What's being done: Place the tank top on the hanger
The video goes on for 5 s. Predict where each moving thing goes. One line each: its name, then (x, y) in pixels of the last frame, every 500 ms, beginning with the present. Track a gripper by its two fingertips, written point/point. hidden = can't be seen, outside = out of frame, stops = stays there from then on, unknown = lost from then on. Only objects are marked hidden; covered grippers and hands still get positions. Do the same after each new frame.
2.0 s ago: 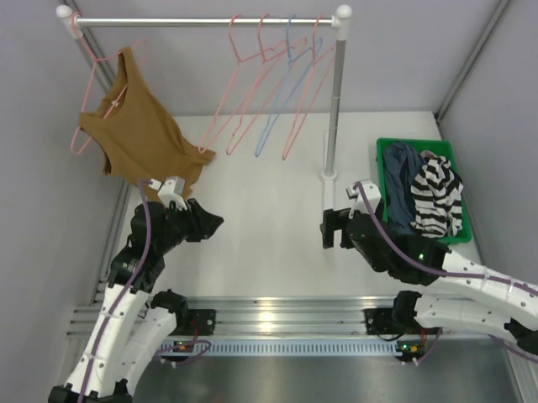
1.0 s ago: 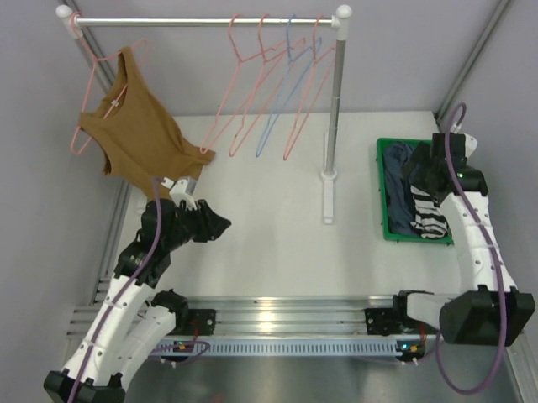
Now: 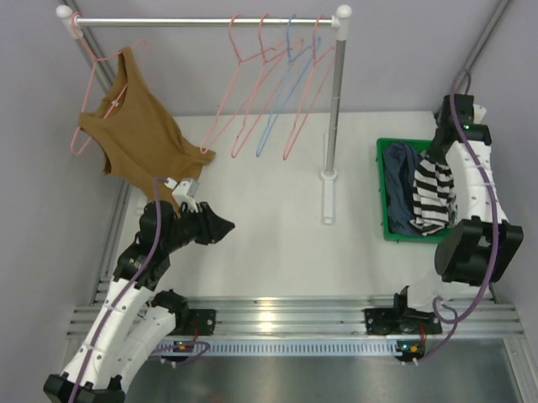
black and white striped tank top: (434, 195) (408, 141) (329, 248) (326, 254) (326, 254) (328, 252) (334, 247) (326, 240) (316, 259) (313, 264) (313, 263)
robot's left gripper: (226, 223)/(233, 224) (226, 223)/(234, 224) (227, 224)/(235, 224) (232, 234)/(240, 232) (235, 233)/(242, 231) (236, 234)/(243, 232) (236, 231)/(244, 230) (239, 219)/(247, 218) (237, 244)/(245, 239) (238, 260)/(245, 255) (246, 268)/(253, 265)
robot's right gripper: (439, 160)/(440, 161) (414, 123)/(415, 123) (317, 240)/(318, 240) (320, 252)/(344, 254) (340, 207)/(355, 213) (344, 204)/(346, 205) (347, 175)/(348, 175) (313, 186)/(313, 186) (286, 271)/(288, 271) (285, 262)/(296, 259) (305, 215)/(318, 215)

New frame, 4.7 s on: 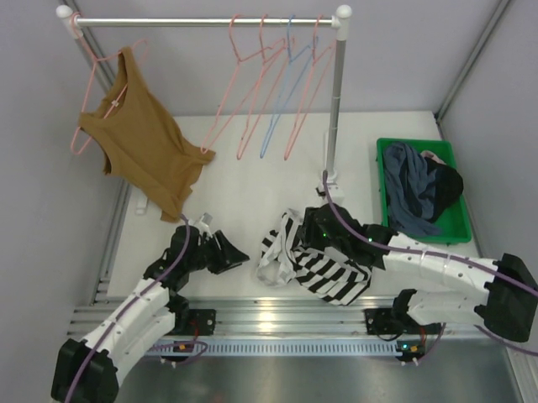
black and white striped tank top: (313, 264) (313, 262) (313, 261) (312, 259) (312, 256) (312, 258) (313, 259) (315, 255) (313, 243) (296, 209) (281, 187)
robot's left gripper: (241, 262)/(248, 257) (247, 270)/(255, 267) (250, 273)/(258, 270) (258, 264)/(261, 263) (261, 256)/(262, 256) (252, 263)/(259, 262) (251, 272)/(258, 272) (256, 262)/(256, 262) (243, 210)/(243, 210) (229, 156)/(229, 156) (235, 159)/(235, 159)
robot's right gripper: (299, 232)/(310, 231) (299, 211)/(312, 211) (285, 215)/(297, 215) (290, 210)/(291, 210) (306, 195)/(307, 195) (326, 210)/(327, 210) (330, 215)/(331, 215) (330, 215)/(331, 215) (338, 170)/(339, 170) (351, 117)/(352, 117) (354, 132)/(355, 132)

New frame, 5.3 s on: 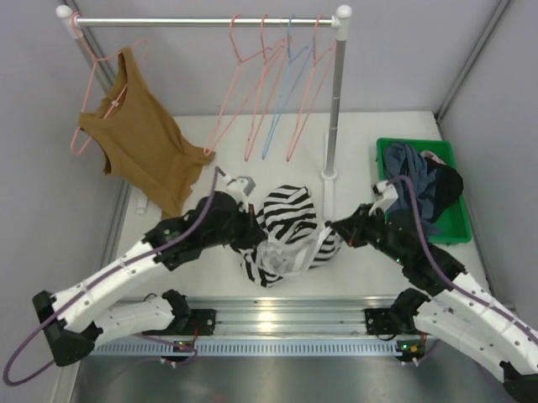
robot's left gripper: (266, 235)/(266, 235) (273, 256)/(273, 256) (260, 242)/(266, 242) (256, 245)/(267, 247) (231, 161)/(244, 168) (201, 76)/(223, 75) (212, 81)/(231, 85) (222, 89)/(237, 94) (229, 95)/(240, 98) (235, 94)/(235, 95) (230, 88)/(230, 88)
robot's right gripper: (332, 223)/(333, 223) (333, 262)/(336, 262) (340, 253)/(353, 255) (339, 241)/(356, 242) (334, 234)/(350, 235) (329, 232)/(345, 231) stops

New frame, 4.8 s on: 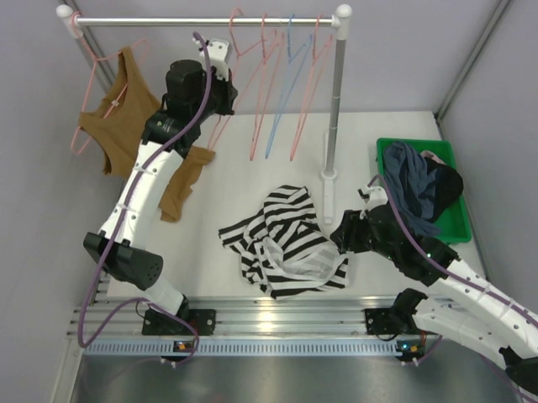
pink hanger: (240, 81) (227, 77) (219, 83) (217, 114) (227, 169) (247, 214) (258, 241) (268, 254) (277, 256) (287, 256) (298, 254)
robot's left gripper: (234, 91)/(234, 91) (224, 87)/(224, 87) (218, 92)/(218, 92) (208, 116)/(208, 116) (222, 180)/(222, 180) (238, 222)/(239, 222) (246, 250)/(247, 251) (253, 260)/(253, 261) (263, 262)/(263, 262) (273, 262)/(273, 262) (287, 262)/(287, 262)
robot's right gripper: (332, 235)/(345, 233) (332, 235)/(345, 233) (332, 237)/(346, 235) (332, 237)/(346, 235) (331, 243)/(344, 241) (336, 248)/(345, 247) (334, 252)/(342, 251) (337, 259)/(346, 258) (341, 254)/(342, 254) (333, 244)/(333, 244) (330, 239)/(331, 239)

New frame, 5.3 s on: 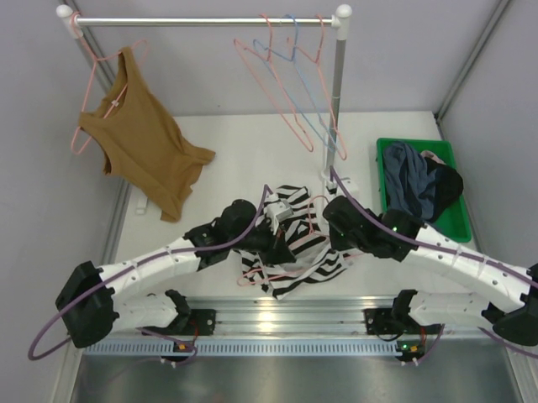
pink hanger: (304, 254) (310, 253) (314, 253) (316, 253) (316, 250) (317, 248) (320, 252) (321, 252) (322, 251) (324, 249) (323, 245)
robot's left gripper: (296, 259)/(296, 259) (307, 257)/(307, 257) (309, 258)/(309, 258) (311, 262)/(311, 262) (307, 253)/(312, 258) (281, 235)/(292, 239) (269, 237)/(282, 238) (270, 245)/(278, 246) (271, 249)/(271, 249) (258, 259)/(258, 259) (258, 257)/(258, 257)
robot's right gripper: (331, 237)/(332, 237) (332, 230)/(340, 228) (312, 231)/(326, 226) (318, 227)/(320, 227) (321, 227)/(323, 227) (322, 228)/(325, 227) (321, 231)/(323, 230) (321, 231)/(324, 231) (325, 231)/(327, 230) (333, 226)/(336, 225) (336, 224)/(339, 224)

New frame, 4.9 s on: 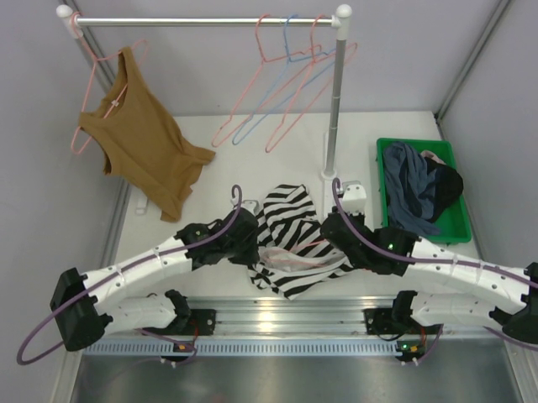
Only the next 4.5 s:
pink hanger: (324, 246) (320, 242) (318, 240) (319, 239) (314, 240) (307, 241) (307, 240) stops
robot's left gripper: (257, 258)/(257, 258) (270, 244)/(270, 244) (276, 237)/(276, 237) (268, 238)/(268, 238) (272, 241)/(272, 241) (271, 237)/(280, 241) (263, 235)/(279, 243) (269, 244)/(282, 256) (272, 249)/(283, 261) (281, 257)/(282, 259)
robot's right gripper: (336, 224)/(339, 224) (329, 221)/(332, 220) (319, 213)/(322, 213) (325, 216)/(327, 216) (316, 222)/(318, 221) (306, 219)/(308, 218) (308, 219)/(311, 219) (312, 220)/(314, 219) (312, 218)/(315, 217) (311, 213)/(314, 212)

